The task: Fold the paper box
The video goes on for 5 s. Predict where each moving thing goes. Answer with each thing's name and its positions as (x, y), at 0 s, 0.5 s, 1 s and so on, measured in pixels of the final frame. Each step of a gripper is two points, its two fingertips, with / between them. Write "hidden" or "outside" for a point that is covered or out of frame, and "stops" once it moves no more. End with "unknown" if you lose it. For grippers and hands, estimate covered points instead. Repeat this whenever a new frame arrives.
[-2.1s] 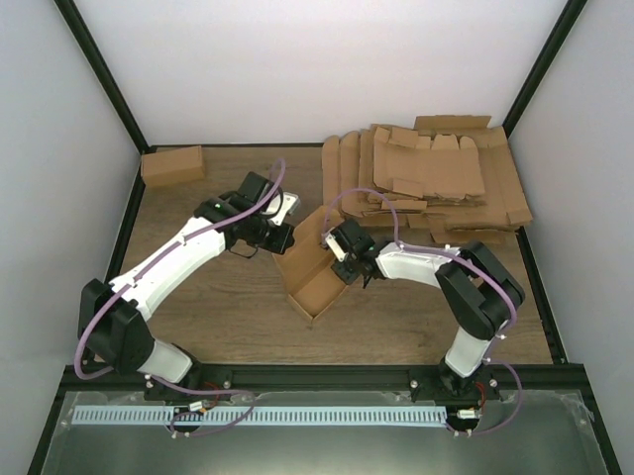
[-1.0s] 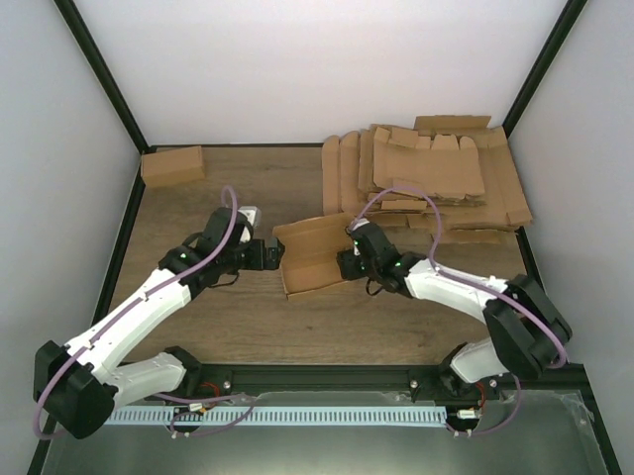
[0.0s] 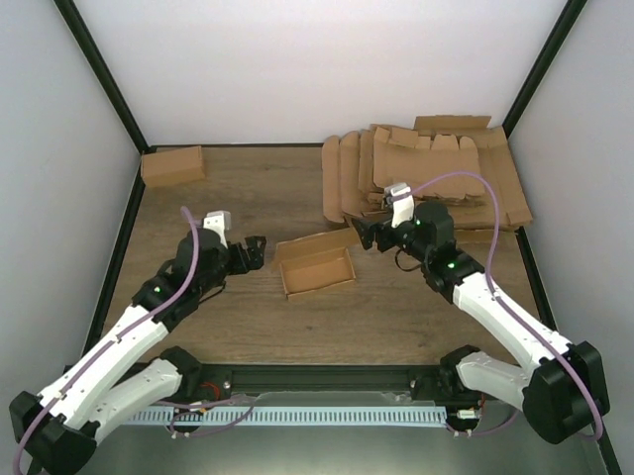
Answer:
brown cardboard box: (316, 262) (317, 265) (317, 267) (318, 269) (317, 272) (316, 271) (315, 263) (314, 261) (314, 262) (314, 259) (321, 242)
robot's left gripper: (231, 243)/(265, 239) (247, 254)/(279, 252) (258, 260)/(286, 258) (260, 249)/(290, 253) (265, 255)/(295, 267) (264, 259)/(296, 270) (264, 263)/(292, 270) (266, 250)/(283, 252) (275, 252)/(286, 253) (276, 250)/(285, 250) (284, 246)/(285, 246)
robot's right gripper: (353, 219)/(385, 204) (347, 219)/(379, 206) (342, 233)/(371, 221) (355, 226)/(388, 213) (324, 269)/(355, 245) (330, 260)/(362, 237) (330, 232)/(364, 212) (335, 233)/(364, 216) (329, 241)/(355, 226) (348, 225)/(381, 211) (364, 214)/(398, 203)

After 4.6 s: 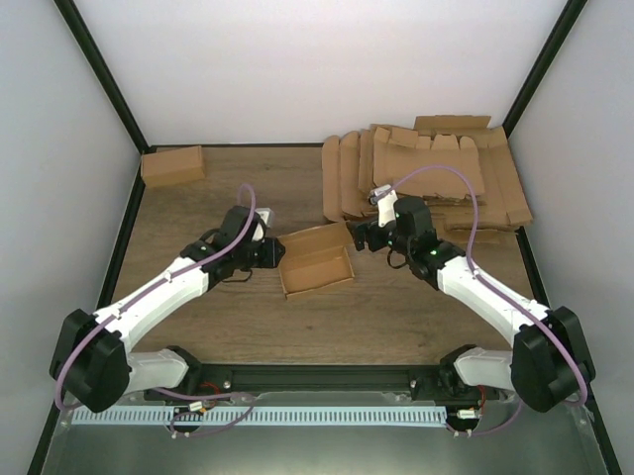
brown cardboard box: (314, 258) (324, 236) (330, 215) (335, 191) (332, 189) (326, 196) (321, 204) (319, 223) (318, 239) (316, 250) (315, 253)
robot's left gripper: (277, 250)/(284, 250) (285, 242)/(286, 242) (290, 226)/(290, 226) (298, 204)/(298, 204) (297, 203)/(297, 203) (296, 198)/(296, 198) (283, 217)/(283, 217) (280, 239)/(281, 240) (283, 243)/(284, 243) (285, 247)/(285, 247) (281, 240)/(283, 241)
robot's right gripper: (348, 224)/(381, 210) (366, 213)/(401, 203) (403, 187)/(442, 187) (418, 175)/(457, 176) (435, 166)/(472, 169) (442, 153)/(479, 157) (428, 178)/(465, 181) (384, 212)/(409, 203) (358, 217)/(373, 203) (349, 219)/(356, 207) (346, 224)/(347, 222)

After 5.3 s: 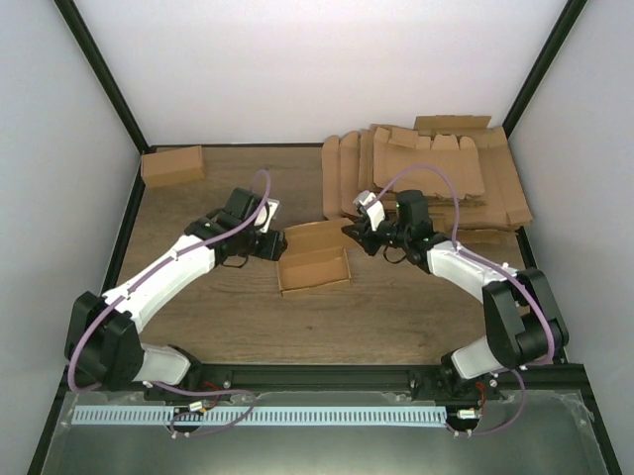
brown cardboard box: (314, 255) (314, 257) (314, 259) (314, 261) (314, 264) (314, 267) (317, 270) stops
robot's left gripper: (267, 241)/(286, 245) (260, 245)/(279, 247) (268, 249)/(279, 250) (276, 253)/(281, 253) (282, 255)/(285, 255) (278, 270)/(282, 269) (258, 268)/(281, 266) (263, 255)/(286, 252) (261, 248)/(285, 245) (269, 251)/(286, 248) (283, 268)/(289, 266)
robot's right gripper: (344, 229)/(346, 226) (349, 230)/(355, 225) (346, 236)/(354, 231) (349, 239)/(358, 236) (341, 247)/(345, 246) (344, 263)/(348, 262) (351, 271)/(354, 270) (349, 277)/(359, 274) (351, 286)/(364, 282) (341, 240)/(362, 238) (342, 253)/(351, 255)

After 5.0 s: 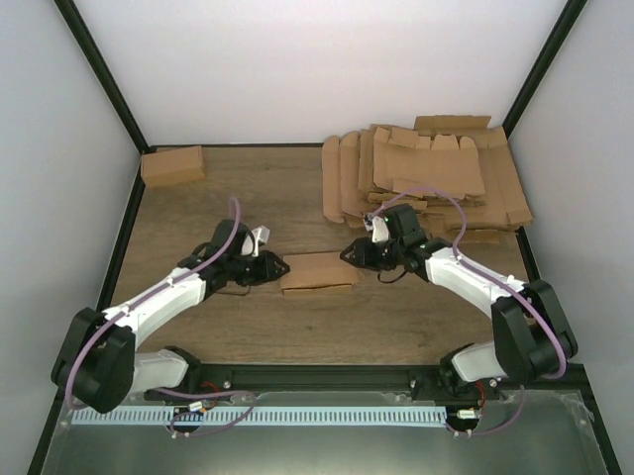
brown cardboard box: (319, 271) (318, 282) (320, 283) (321, 283) (321, 276) (322, 264) (323, 252) stops
robot's left gripper: (283, 271)/(289, 269) (280, 286)/(285, 284) (272, 273)/(284, 271) (277, 258)/(291, 258) (276, 258)/(291, 257) (277, 243)/(292, 244) (292, 246)/(303, 247) (283, 246)/(300, 248) (263, 218)/(293, 226) (258, 214)/(291, 222) (268, 224)/(294, 231)
robot's right gripper: (342, 256)/(350, 258) (345, 273)/(349, 274) (348, 269)/(358, 269) (328, 250)/(337, 245) (327, 258)/(334, 253) (329, 246)/(335, 243) (332, 248)/(338, 245) (349, 227)/(358, 225) (372, 206)/(394, 201) (375, 234)/(401, 238) (364, 258)/(386, 261)

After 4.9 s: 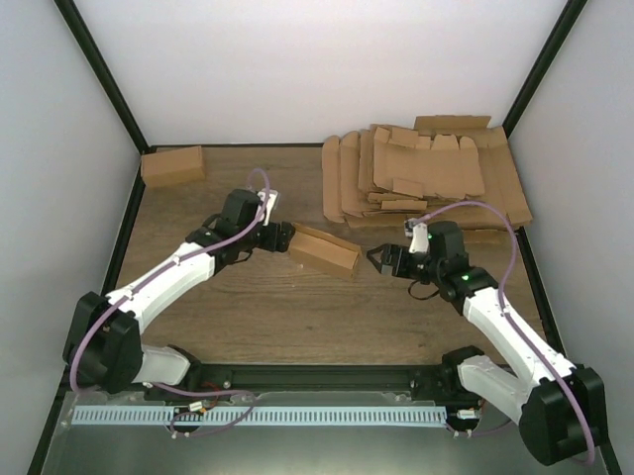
robot's left gripper: (267, 223)/(294, 230) (275, 226)/(295, 231) (284, 228)/(294, 232) (291, 234)/(294, 235) (291, 237)/(293, 237) (292, 238)/(293, 238) (293, 239)/(293, 239) (294, 241)/(294, 241) (294, 241)/(294, 241) (293, 244)/(302, 246) (285, 231)/(301, 233)
robot's right gripper: (367, 254)/(390, 258) (358, 259)/(375, 260) (355, 255)/(366, 256) (355, 255)/(364, 256) (355, 252)/(363, 253) (356, 251)/(360, 252) (361, 252)/(362, 252) (361, 252)/(361, 252) (359, 255)/(359, 255) (352, 264)/(363, 264) (353, 247)/(370, 248)

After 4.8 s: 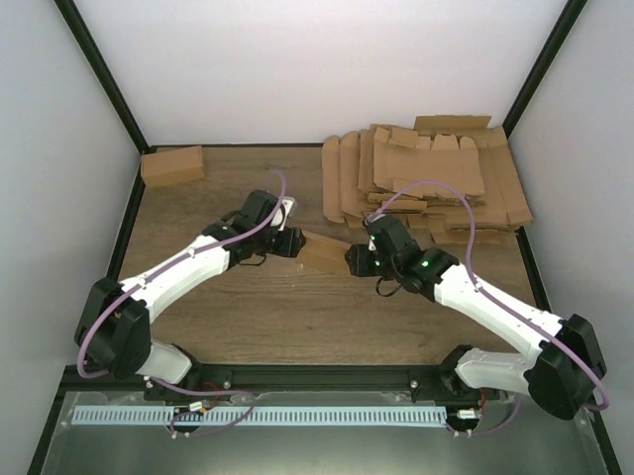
brown cardboard box: (327, 253) (329, 253) (329, 253) (329, 253) (328, 253) (331, 253) (328, 253) (324, 273) (322, 282) (323, 281) (331, 276)
robot's left gripper: (287, 237)/(304, 241) (298, 220)/(298, 220) (305, 238)/(305, 238) (305, 241)/(305, 241) (301, 225)/(301, 225) (297, 238)/(297, 238) (296, 242)/(298, 242) (274, 263)/(292, 263) (279, 272)/(299, 269) (273, 267)/(296, 263) (284, 278)/(302, 272)
robot's right gripper: (347, 255)/(364, 255) (359, 233)/(359, 233) (353, 254)/(353, 254) (353, 245)/(353, 245) (354, 251)/(354, 251) (362, 239)/(363, 239) (358, 250)/(358, 250) (360, 297)/(366, 297) (355, 283)/(366, 286) (358, 291)/(364, 295) (364, 294)/(367, 295)

